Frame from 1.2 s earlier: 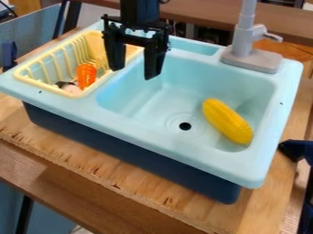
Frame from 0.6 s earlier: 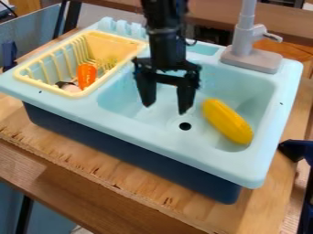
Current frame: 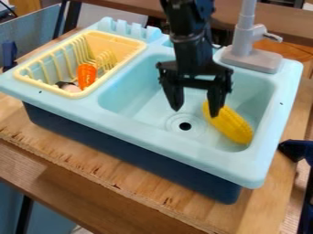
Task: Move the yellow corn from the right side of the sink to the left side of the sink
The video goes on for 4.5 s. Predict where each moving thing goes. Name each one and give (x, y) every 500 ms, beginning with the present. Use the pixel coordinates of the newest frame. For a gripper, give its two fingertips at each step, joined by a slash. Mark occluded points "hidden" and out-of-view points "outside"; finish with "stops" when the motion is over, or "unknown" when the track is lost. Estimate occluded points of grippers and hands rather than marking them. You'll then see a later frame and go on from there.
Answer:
yellow toy corn: (227, 121) (227, 121) (227, 121) (230, 118) (220, 115) (203, 112) (175, 106) (149, 102) (150, 110) (153, 113)
black robot gripper: (178, 109)/(213, 116) (179, 103)/(218, 105) (188, 116)/(228, 108) (201, 125)/(240, 112) (199, 124)/(234, 116) (189, 121)/(220, 119) (165, 111)/(192, 116) (141, 104)/(167, 115) (141, 107)/(168, 119) (156, 97)/(183, 111)

